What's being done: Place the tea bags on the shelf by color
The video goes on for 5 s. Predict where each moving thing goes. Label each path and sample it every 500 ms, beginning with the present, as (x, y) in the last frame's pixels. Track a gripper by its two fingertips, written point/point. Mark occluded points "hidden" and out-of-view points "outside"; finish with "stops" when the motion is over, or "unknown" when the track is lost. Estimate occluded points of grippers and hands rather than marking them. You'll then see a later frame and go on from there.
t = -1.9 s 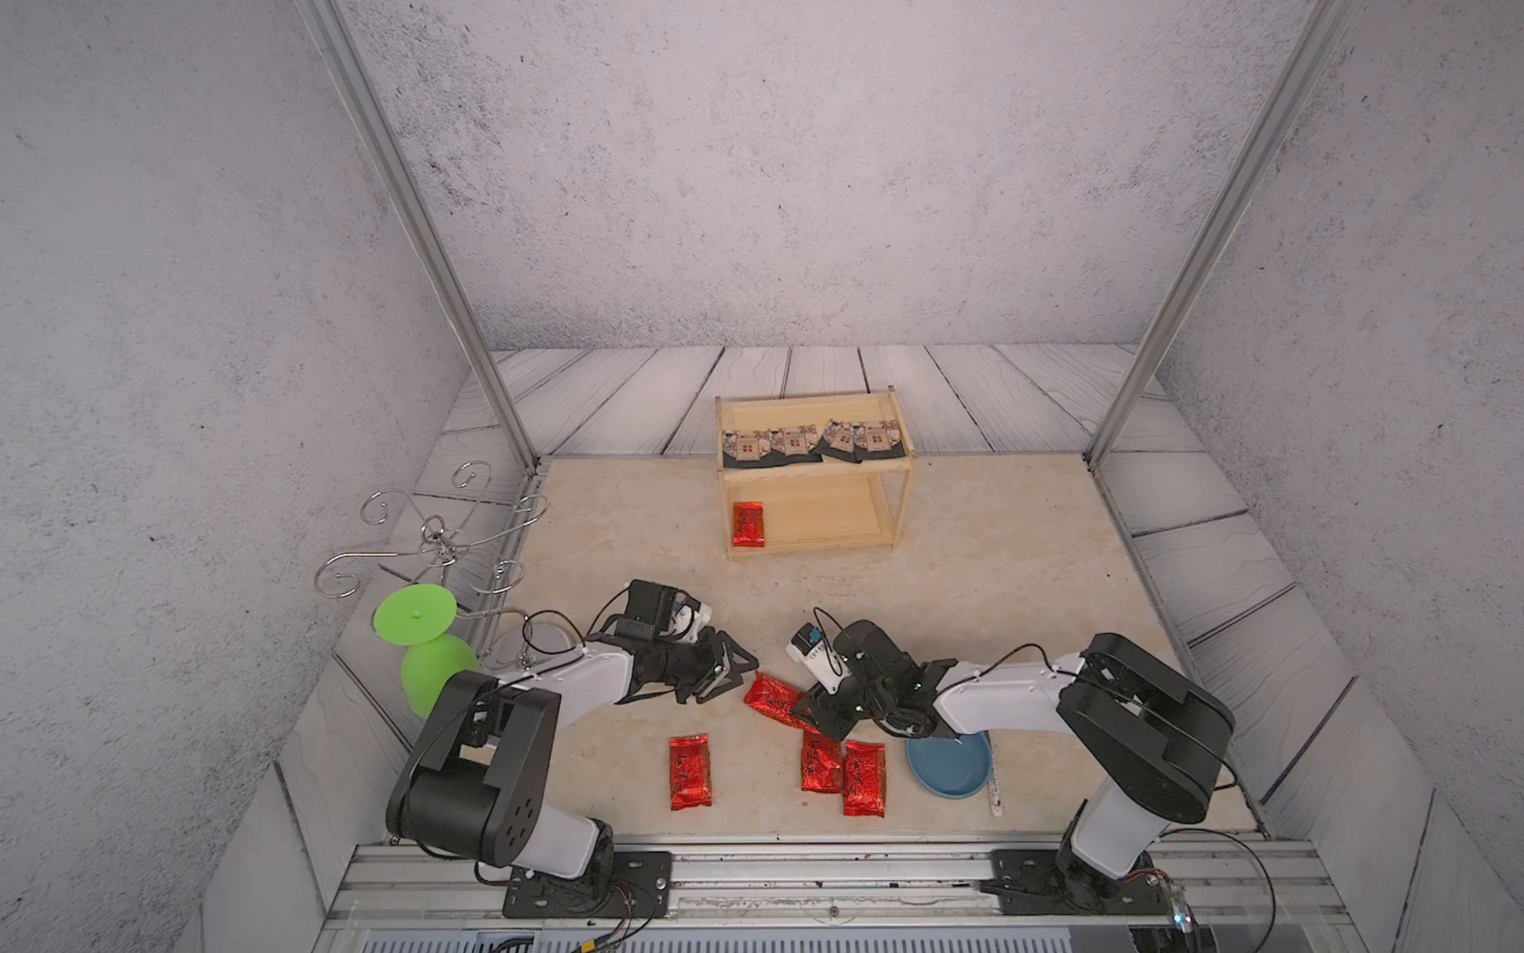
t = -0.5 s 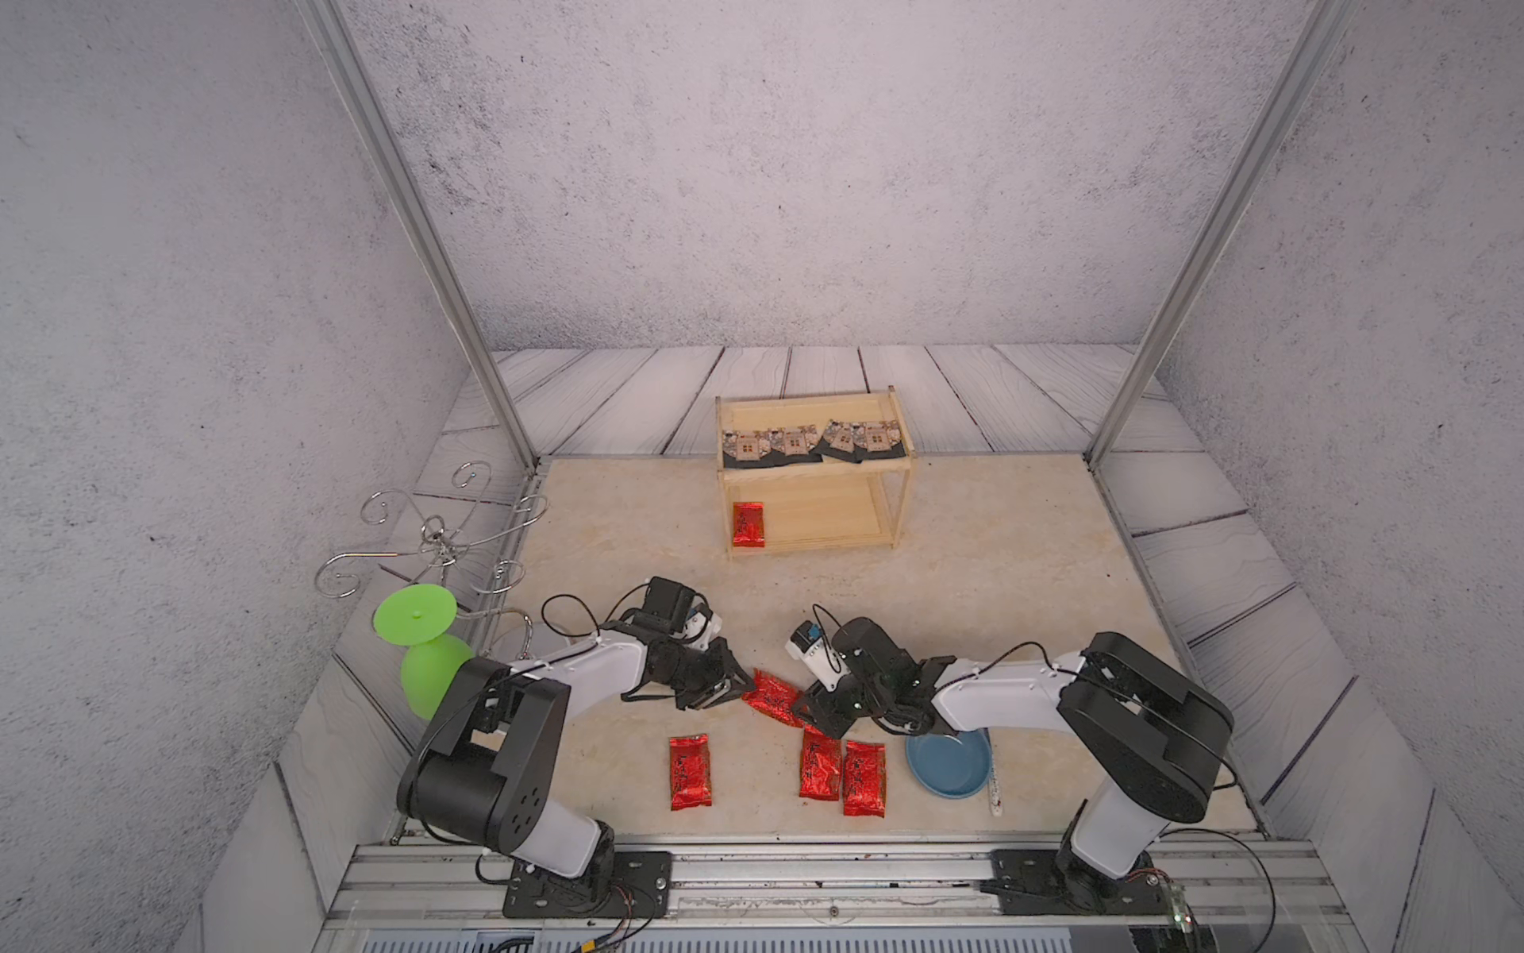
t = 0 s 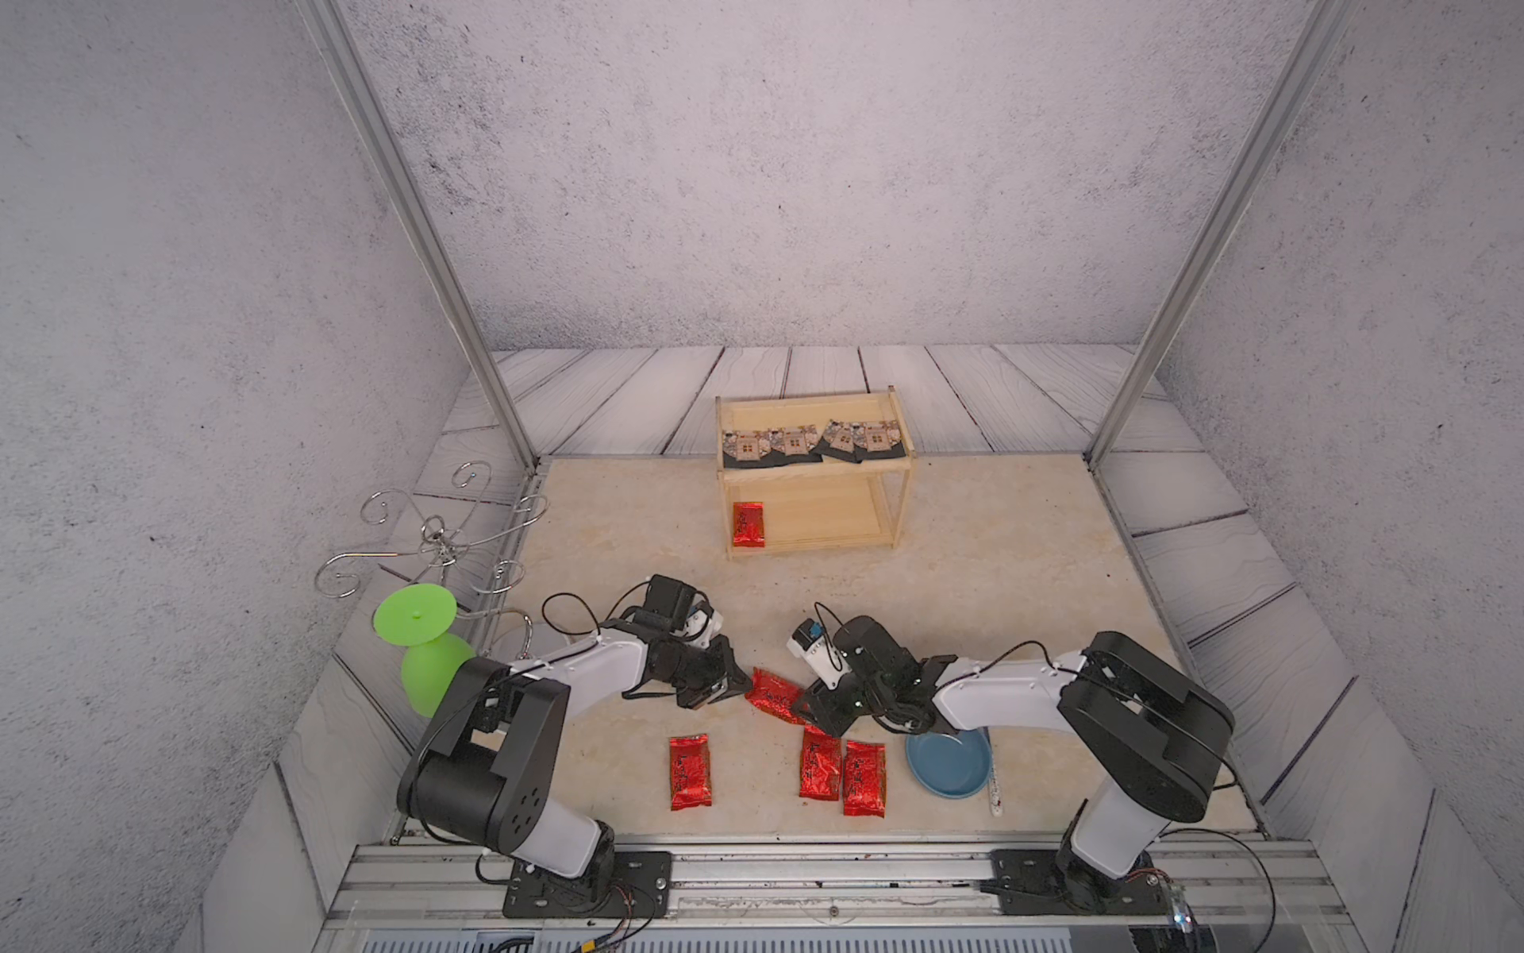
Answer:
red tea bag: (779, 696) (793, 653) (806, 609) (810, 598) (810, 599) (812, 601) (814, 604) (812, 579) (809, 539) (803, 513) (791, 510)
robot's left gripper: (751, 687)/(751, 687) (764, 650)/(764, 649) (775, 603)/(775, 602) (776, 598)/(776, 598) (777, 597)/(778, 597) (777, 594)/(777, 594) (775, 600)/(775, 599) (725, 612)/(751, 597) (693, 633)/(722, 618) stops
robot's right gripper: (794, 709)/(807, 696) (827, 637)/(849, 633) (844, 607)/(858, 619) (852, 591)/(861, 605) (839, 590)/(845, 602) (836, 593)/(836, 593) (841, 599)/(841, 600) (849, 578)/(849, 578) (835, 548)/(836, 548) (819, 514)/(819, 515) (809, 517)/(809, 518)

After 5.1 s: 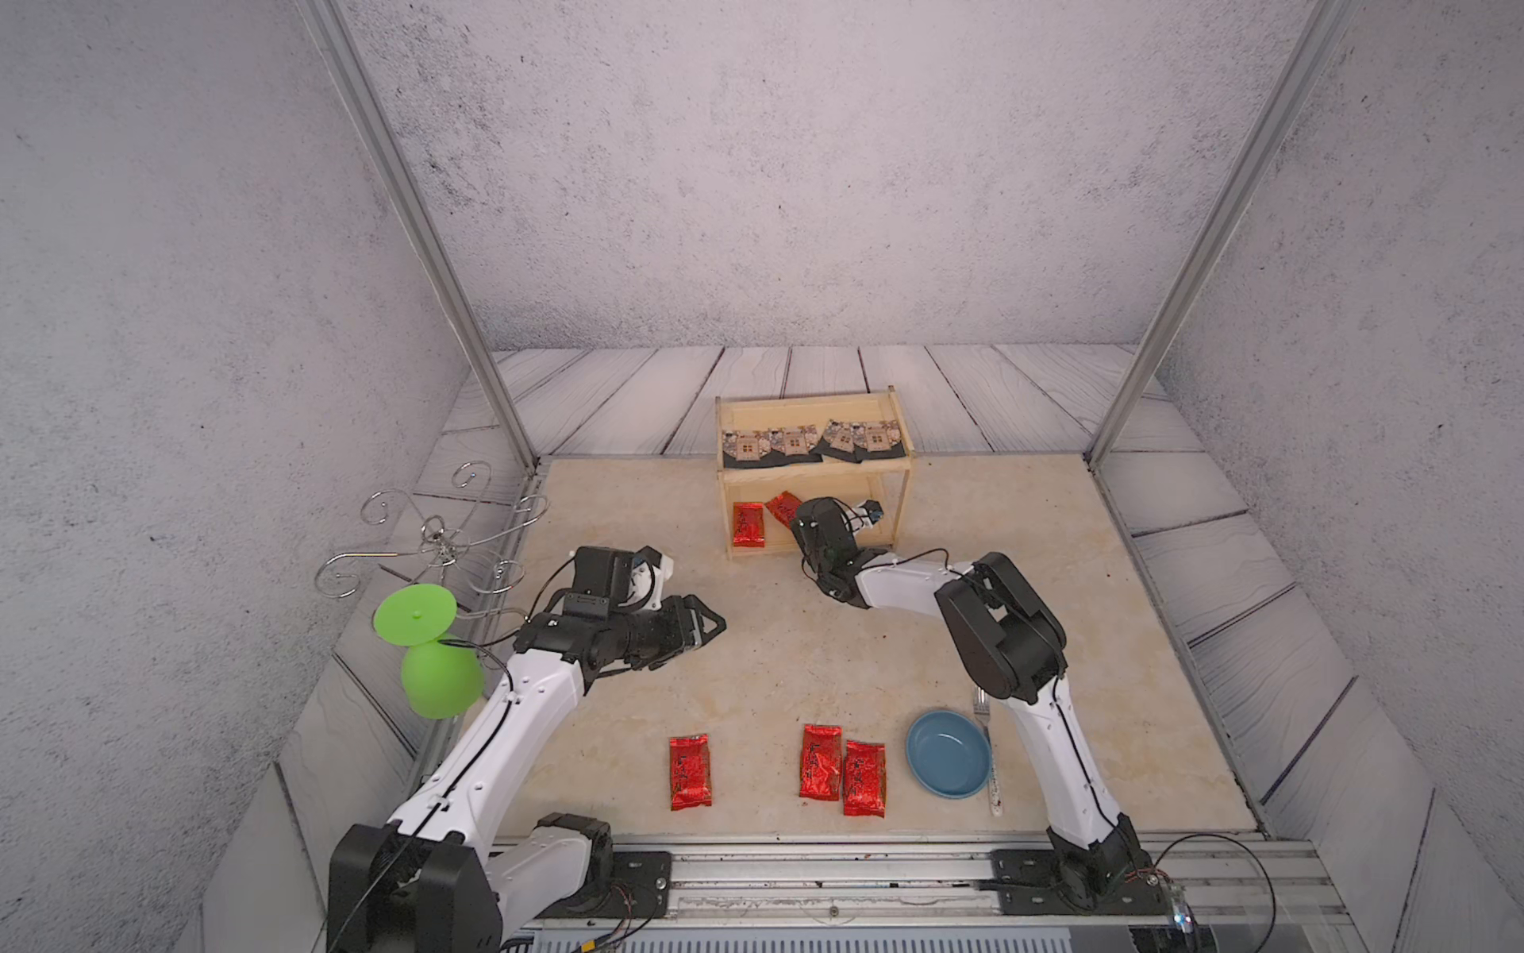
red tea bag: (691, 772) (691, 772) (691, 772) (691, 772) (691, 772) (691, 772) (691, 772) (691, 772) (691, 772) (691, 770) (725, 712)
robot's left gripper: (696, 639)/(724, 624) (696, 639)/(724, 624) (700, 637)/(727, 622) (702, 637)/(728, 622) (704, 637)/(730, 622) (703, 635)/(728, 620) (690, 631)/(713, 614) (660, 638)/(683, 616) (656, 641)/(678, 618) (654, 644)/(674, 620) (661, 661)/(680, 636)
robot's right gripper: (806, 519)/(807, 520) (791, 518)/(796, 527) (786, 525)/(788, 529) (786, 533)/(787, 534) (785, 535)/(787, 539) (784, 529)/(793, 545) (786, 570)/(807, 575) (701, 720)/(724, 676) (677, 780)/(692, 711) (677, 778)/(693, 708) (711, 720)/(733, 659)

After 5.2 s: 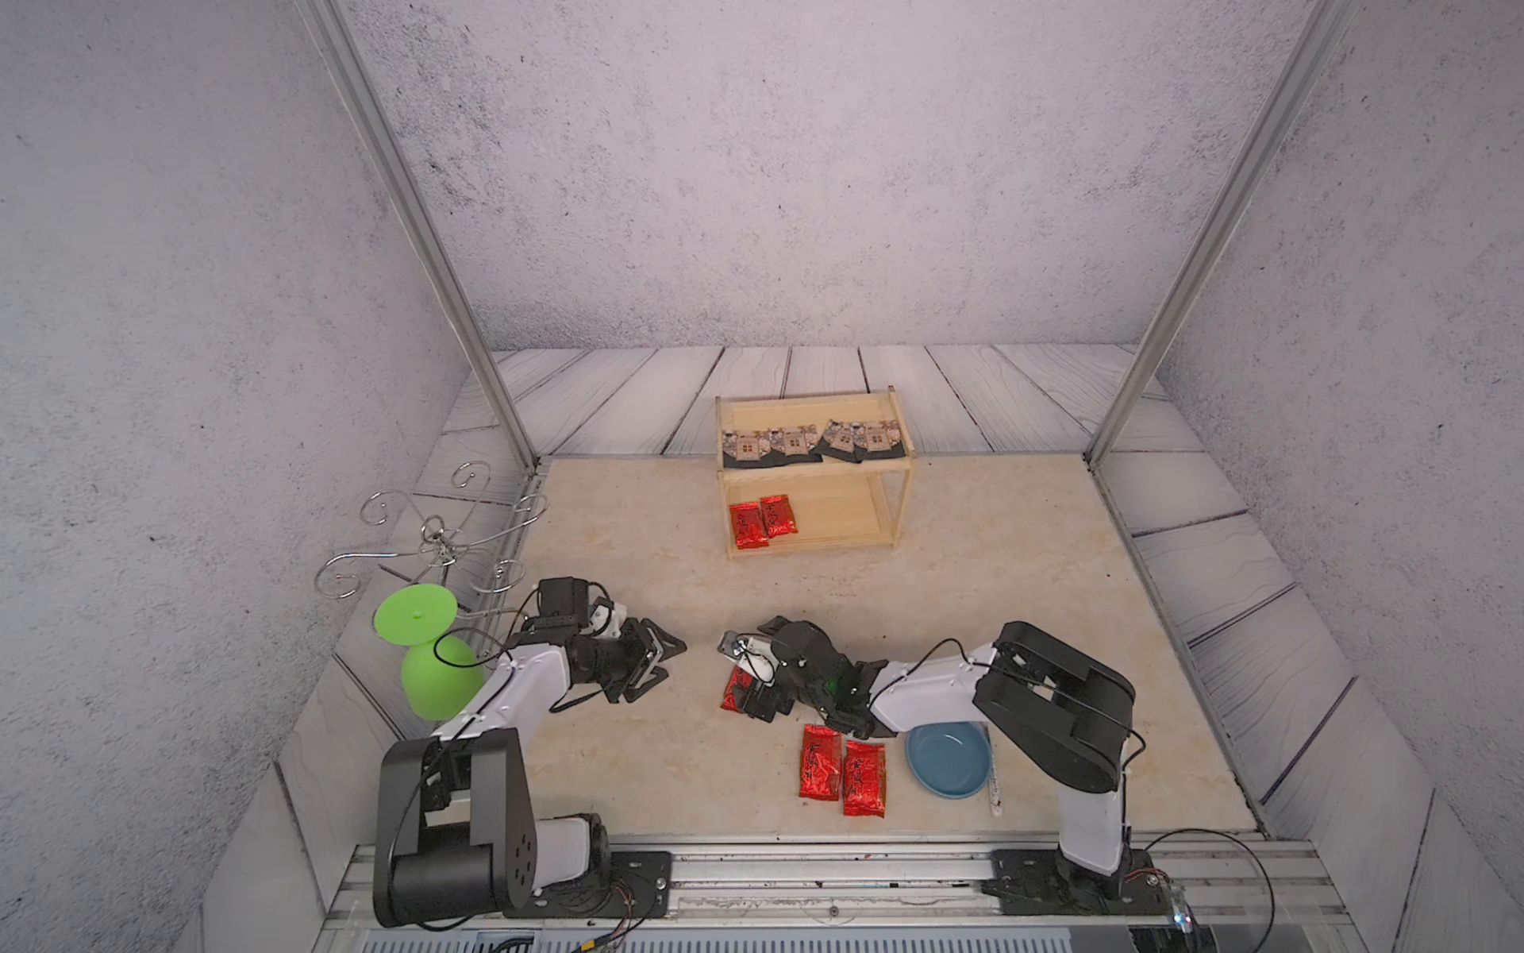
robot's left gripper: (668, 673)/(685, 647) (713, 683)/(731, 662) (736, 683)/(751, 667) (741, 682)/(755, 667) (724, 669)/(738, 653) (719, 666)/(733, 651) (712, 667)/(728, 651) (721, 663)/(737, 647) (720, 674)/(735, 659) stops
robot's right gripper: (733, 688)/(759, 631) (760, 643)/(800, 610) (791, 661)/(819, 657) (768, 661)/(783, 660) (749, 656)/(762, 656) (762, 661)/(773, 655) (754, 693)/(764, 684) stops

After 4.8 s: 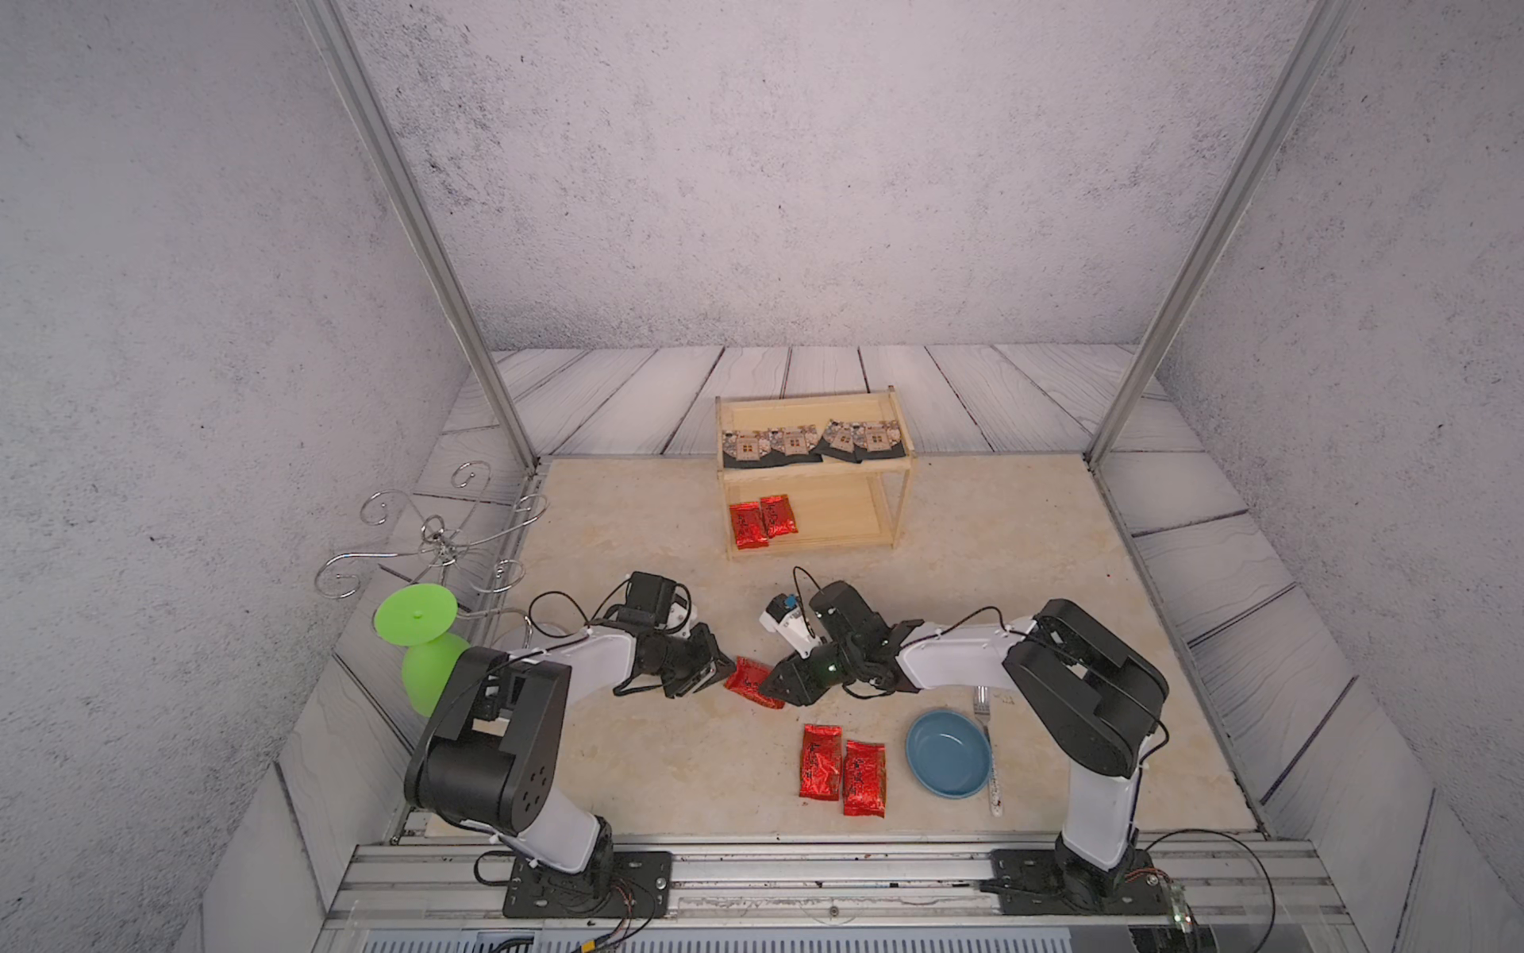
red tea bag: (755, 681) (757, 684) (763, 658) (769, 632) (776, 615) (779, 610) (776, 606) (776, 603) (785, 606) (800, 581) (821, 536)
robot's left gripper: (730, 672)/(735, 669) (728, 677)/(736, 671) (735, 678)/(736, 677) (738, 641)/(739, 641) (748, 609)/(748, 609) (749, 607)/(749, 607) (746, 601)/(746, 601) (746, 603)/(746, 603) (748, 609)/(749, 609) (712, 609)/(735, 592) (693, 634)/(718, 618)
robot's right gripper: (762, 690)/(771, 683) (768, 694)/(778, 688) (771, 692)/(780, 685) (798, 632)/(810, 630) (807, 598)/(816, 608) (802, 603)/(806, 609) (800, 601)/(804, 606) (804, 602)/(805, 602) (813, 608)/(813, 609) (837, 587)/(837, 588) (844, 543)/(844, 544)

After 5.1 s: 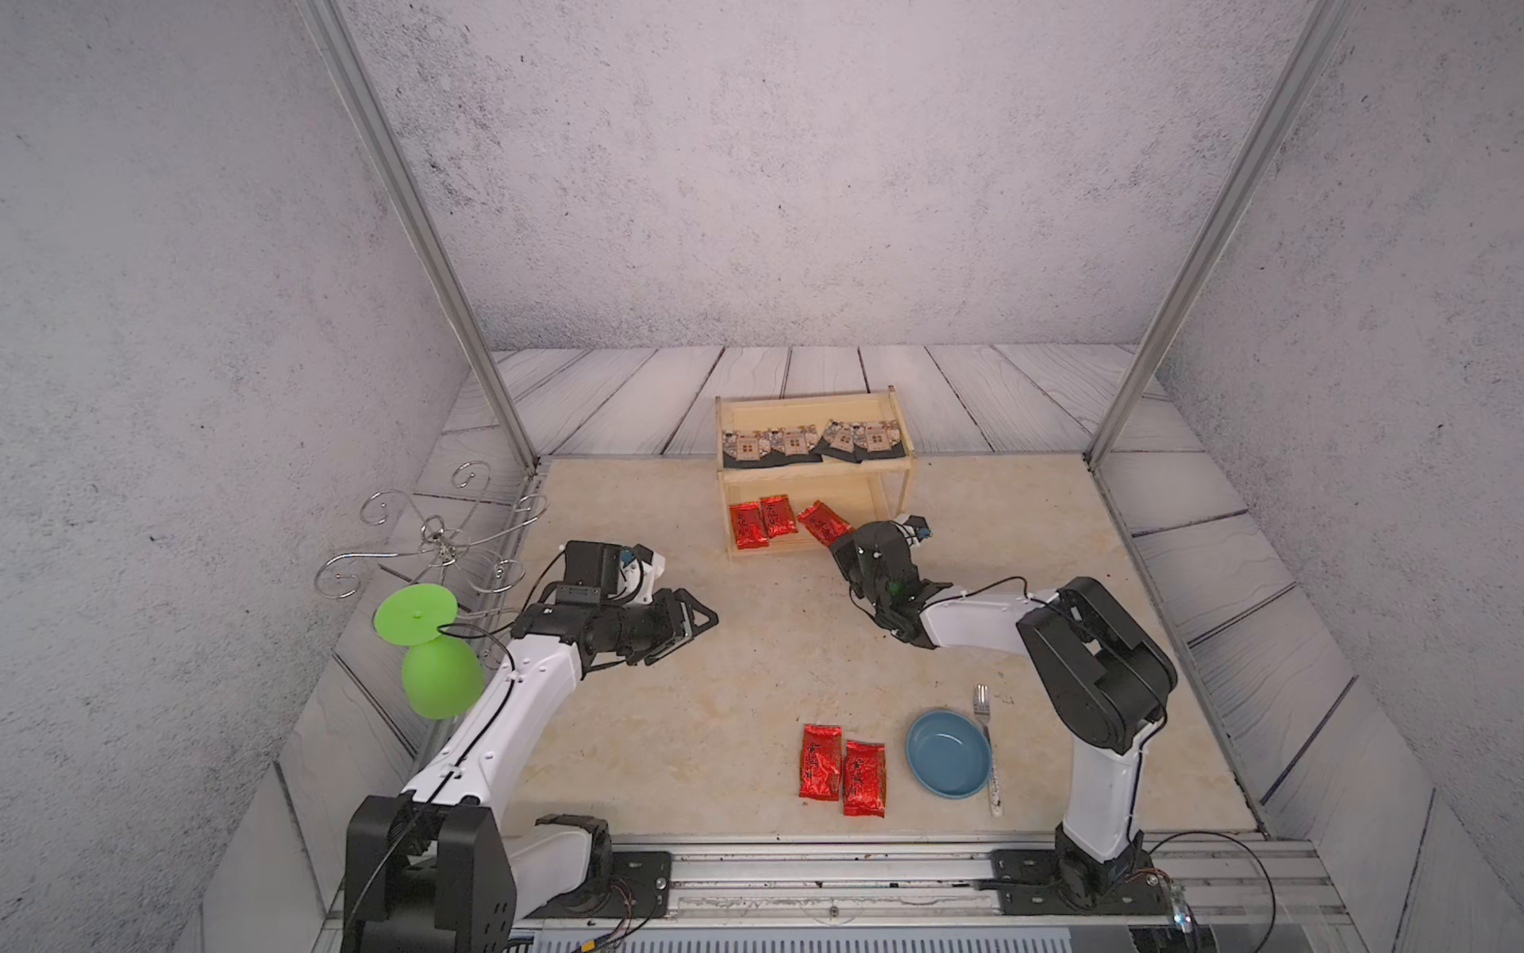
robot's left gripper: (692, 635)/(716, 619) (696, 638)/(719, 623) (697, 639)/(719, 623) (698, 639)/(720, 624) (698, 639)/(720, 624) (698, 639)/(720, 624) (699, 639)/(720, 624) (698, 638)/(720, 623) (694, 635)/(715, 619) (709, 674)/(736, 660) (714, 679)/(740, 663)
robot's right gripper: (842, 537)/(842, 537) (838, 519)/(838, 519) (830, 522)/(830, 523) (825, 520)/(826, 524) (818, 515)/(821, 522) (812, 525)/(814, 531) (811, 527)/(812, 529) (807, 519)/(812, 533) (811, 546)/(828, 562) (821, 710)/(840, 697) (829, 774)/(846, 744)

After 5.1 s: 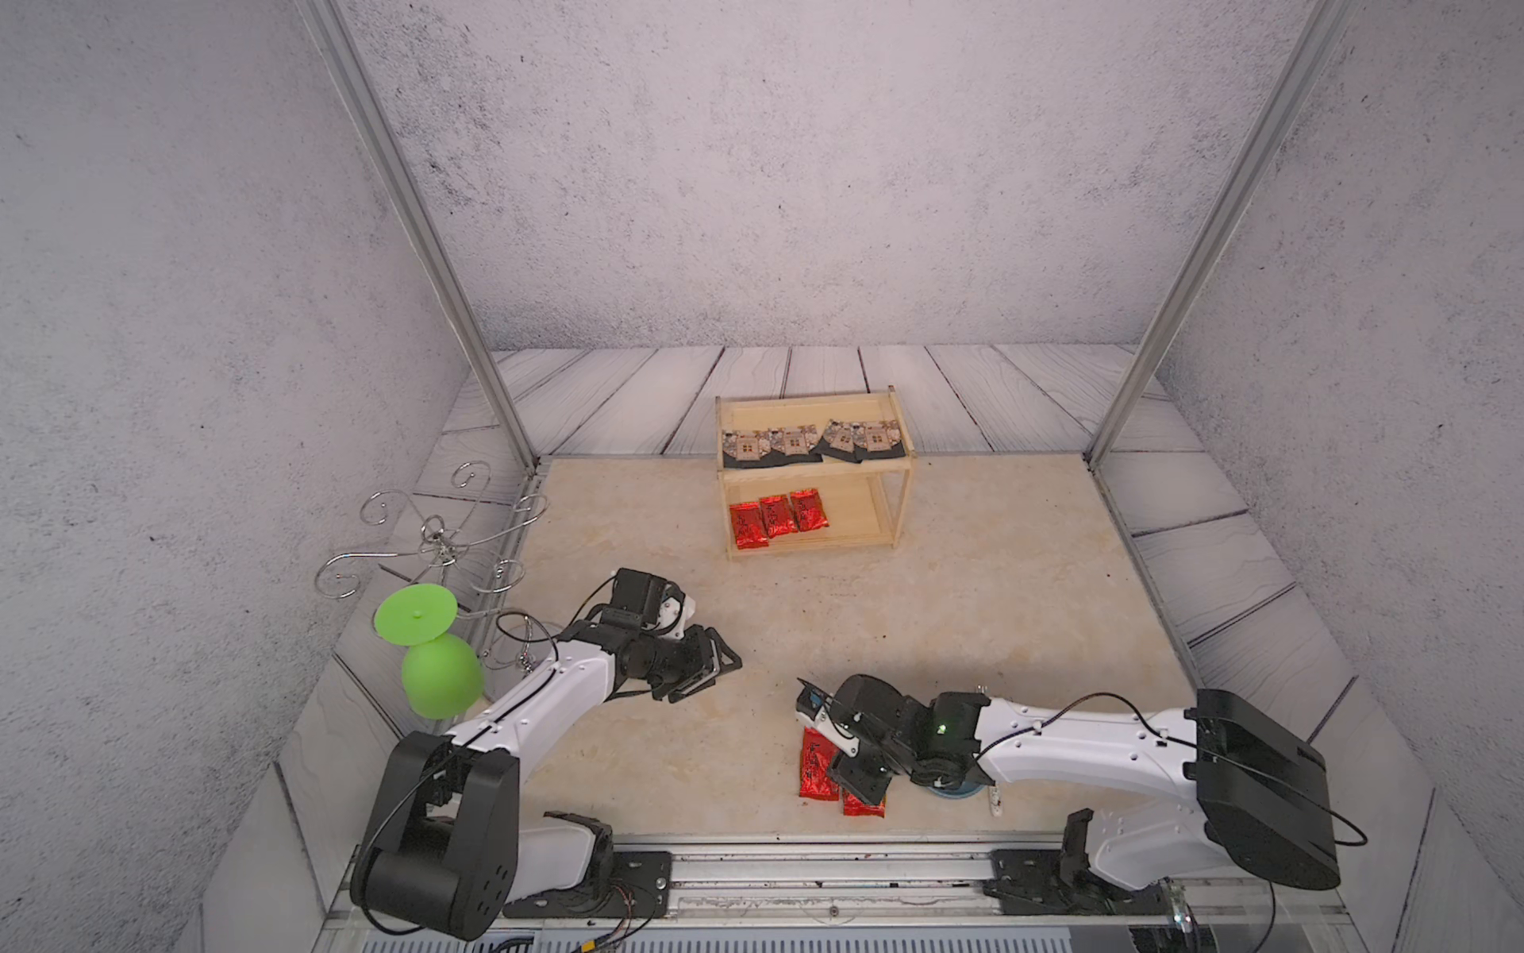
red tea bag: (822, 762) (817, 762) (803, 722) (800, 698) (800, 698) (798, 699) (792, 701) stops
robot's left gripper: (715, 680)/(741, 664) (715, 682)/(741, 665) (712, 678)/(738, 661) (715, 683)/(740, 665) (742, 701)/(767, 686) (736, 688)/(759, 671) (735, 686)/(759, 669) (735, 680)/(759, 664) (746, 685)/(767, 672) (754, 686)/(768, 680) (760, 690)/(771, 686)
robot's right gripper: (830, 775)/(847, 745) (822, 774)/(840, 739) (805, 727)/(823, 696) (797, 686)/(820, 659) (808, 674)/(832, 668) (791, 689)/(810, 686) (785, 681)/(799, 677) (800, 712)/(804, 709) stops

